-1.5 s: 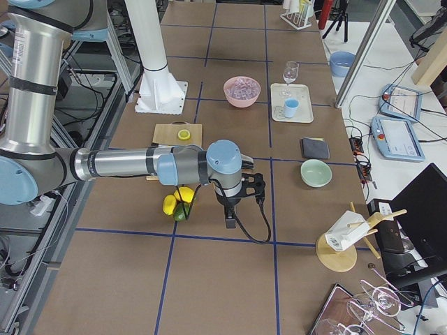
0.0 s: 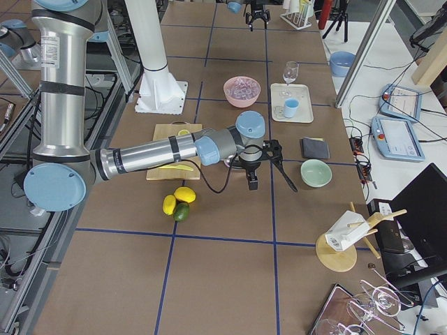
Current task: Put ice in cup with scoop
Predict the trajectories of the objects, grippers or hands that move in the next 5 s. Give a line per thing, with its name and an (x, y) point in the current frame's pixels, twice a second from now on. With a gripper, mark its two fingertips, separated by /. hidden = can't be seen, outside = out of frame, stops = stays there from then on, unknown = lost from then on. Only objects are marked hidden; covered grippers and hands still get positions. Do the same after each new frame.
metal scoop: (235, 161) (235, 161) (235, 161) (235, 161) (235, 161) (235, 161) (235, 161) (235, 161) (235, 158) (235, 154) (238, 139)
robot's left gripper: (266, 31)/(253, 33) (259, 52)/(245, 52) (250, 71)/(236, 72) (244, 85)/(230, 85) stops
robot's right gripper: (247, 167)/(251, 188) (249, 154)/(251, 173) (246, 143)/(247, 161) (243, 142)/(243, 160) (237, 139)/(236, 157) (224, 141)/(222, 157) (216, 145)/(213, 160) (215, 148)/(213, 162) (213, 155)/(213, 160) (213, 152)/(212, 155) (215, 142)/(215, 145)

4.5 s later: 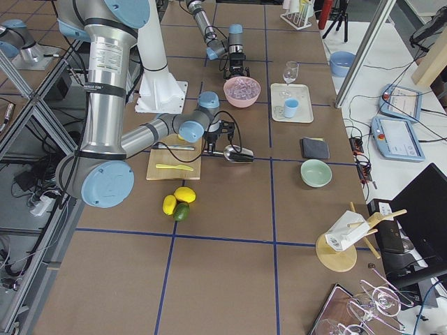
metal scoop: (235, 154) (238, 139) (240, 121) (241, 99) (238, 93) (236, 88) (232, 86) (227, 85) (226, 86) (229, 87) (233, 88)
robot's right gripper: (213, 152)/(212, 155) (215, 142)/(216, 145) (224, 135)/(227, 138) (226, 109)/(230, 111) (220, 92)/(224, 94) (220, 87)/(224, 88) (221, 84)/(224, 85) (217, 83)/(220, 84) (214, 83)/(217, 85) (217, 86)/(220, 87) (222, 87)/(225, 89)

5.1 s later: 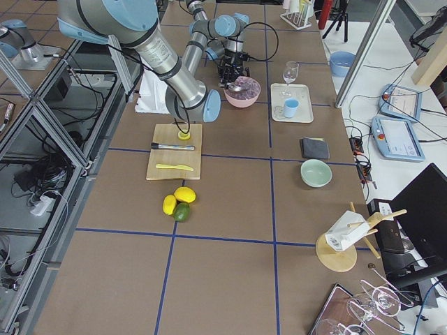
metal scoop: (233, 88) (236, 89) (238, 90) (239, 90) (240, 88) (241, 83) (257, 85) (272, 88) (281, 92) (283, 96) (283, 97)
robot's right gripper: (222, 88)/(225, 89) (225, 90)/(227, 92) (224, 94)/(227, 96) (224, 99)/(226, 101) (223, 99)/(225, 100) (224, 92)/(226, 94) (234, 92)/(236, 94) (251, 95)/(254, 97) (262, 101)/(265, 103) stops

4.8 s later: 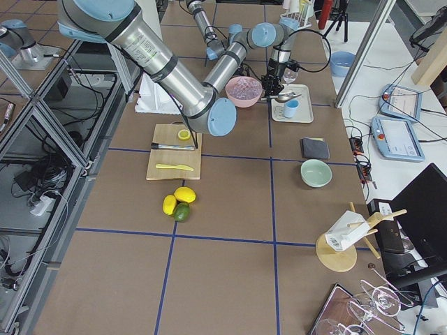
metal scoop: (284, 97) (283, 98) (282, 98) (281, 99) (281, 98) (281, 98) (281, 97) (281, 96) (281, 96) (282, 97) (277, 103)

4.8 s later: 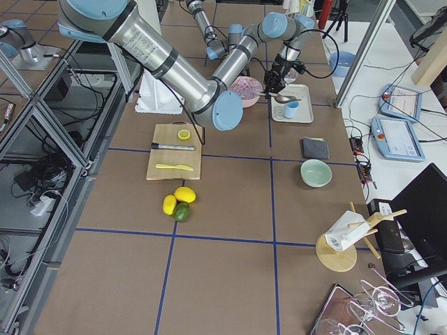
metal scoop: (283, 98) (268, 109) (258, 123) (249, 138) (241, 150) (240, 153) (239, 155) stops
robot's right gripper: (264, 96)/(266, 99) (246, 107)/(247, 110) (231, 122)/(231, 126) (221, 139)/(221, 143) (218, 148)/(217, 152) (216, 151)/(216, 154) (215, 151)/(215, 155) (215, 151)/(215, 155) (216, 153)/(215, 156) (217, 153)/(217, 157) (226, 139)/(224, 153)

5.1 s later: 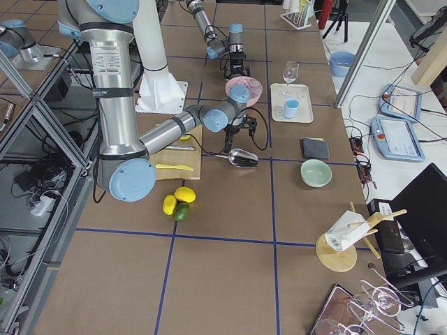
robot's left gripper: (246, 86)/(232, 87) (252, 81)/(238, 83) (266, 67)/(253, 70) (280, 47)/(267, 51) (285, 13)/(275, 17) outside/(270, 1) outside stops
robot's right gripper: (228, 137)/(226, 152) (243, 143)/(245, 159) (249, 167)/(255, 185) (237, 201)/(244, 222) (233, 204)/(236, 227) stops

